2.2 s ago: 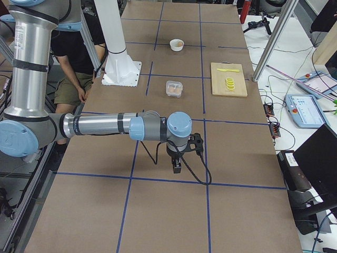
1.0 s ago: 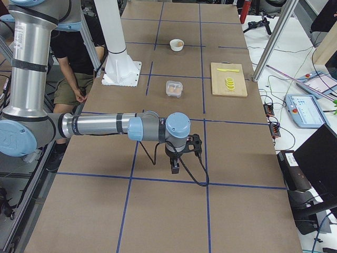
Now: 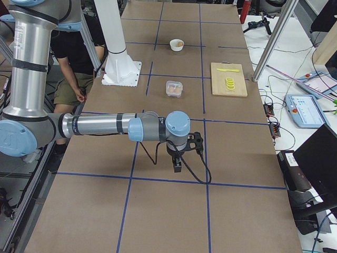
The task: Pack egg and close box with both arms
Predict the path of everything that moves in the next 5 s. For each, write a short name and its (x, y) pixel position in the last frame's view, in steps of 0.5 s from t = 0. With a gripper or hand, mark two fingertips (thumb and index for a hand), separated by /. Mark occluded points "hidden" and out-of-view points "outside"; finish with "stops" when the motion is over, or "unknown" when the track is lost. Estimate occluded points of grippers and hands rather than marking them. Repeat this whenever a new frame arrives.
human hand on the left: (85, 98)/(83, 102) (87, 94)/(85, 98) (89, 91)/(87, 95) (90, 88)/(89, 92) (91, 85)/(90, 90) (92, 83)/(91, 88) stops
robot's left gripper: outside (193, 7)/(188, 9) (193, 20)/(186, 22) (190, 29)/(182, 33) (187, 37)/(179, 41) (184, 40)/(177, 45) (183, 42)/(176, 46) (181, 44)/(175, 47) stops

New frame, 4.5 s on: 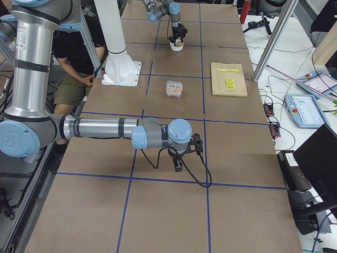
brown egg: (180, 44) (179, 45) (179, 45) (178, 45) (177, 45) (178, 41) (180, 42) (178, 54) (172, 71) (172, 78) (172, 82)
robot's left gripper: (181, 45)/(175, 48) (180, 46)/(174, 49) (180, 46)/(174, 49) (180, 47)/(174, 50) (178, 47)/(173, 49) (179, 43)/(174, 45) (181, 44)/(177, 45) (177, 58)/(173, 60) (170, 75)/(167, 76) (170, 81)/(167, 83) (172, 82)/(169, 84)

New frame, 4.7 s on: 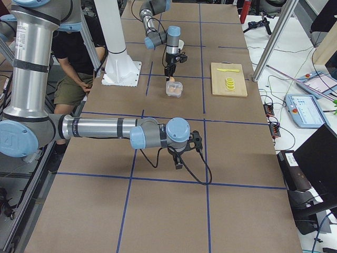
brown egg: (172, 80) (172, 83) (172, 86) (172, 87) (172, 87) (172, 87) (172, 87) (172, 87) (172, 87) hidden hidden
human hand on the left: (90, 86)/(89, 92) (90, 86)/(89, 91) (90, 86)/(89, 91) (90, 86)/(89, 91) (90, 86)/(89, 92) (90, 87)/(89, 92) (89, 90)/(87, 95) (88, 92)/(86, 97) (86, 95)/(84, 99) stops
robot's left gripper: (170, 82)/(168, 83) (172, 82)/(169, 84) (173, 83)/(170, 85) (174, 81)/(170, 85) (176, 79)/(172, 83) (184, 64)/(179, 67) (197, 49)/(190, 53) (205, 39)/(198, 43) (205, 30)/(197, 34) (203, 16)/(196, 20) (201, 4)/(195, 9)
robot's right gripper: (173, 147)/(177, 164) (173, 147)/(177, 165) (173, 147)/(177, 165) (173, 147)/(177, 165) (174, 145)/(177, 163) (180, 128)/(181, 143) (182, 96)/(179, 109) (179, 70)/(175, 81) (179, 59)/(175, 71) (185, 67)/(180, 80) (189, 94)/(187, 108)

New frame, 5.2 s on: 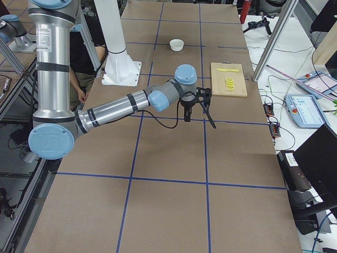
robot's left gripper: (200, 1)/(194, 6) outside outside outside outside outside outside outside outside outside/(187, 0) outside/(187, 1)
robot's right gripper: (190, 109)/(189, 124) (186, 138)/(189, 155) (184, 149)/(187, 166) (183, 150)/(185, 168) (183, 149)/(184, 167) (183, 149)/(185, 166) (183, 147)/(185, 165) (182, 144)/(184, 161) (182, 143)/(184, 160) stops

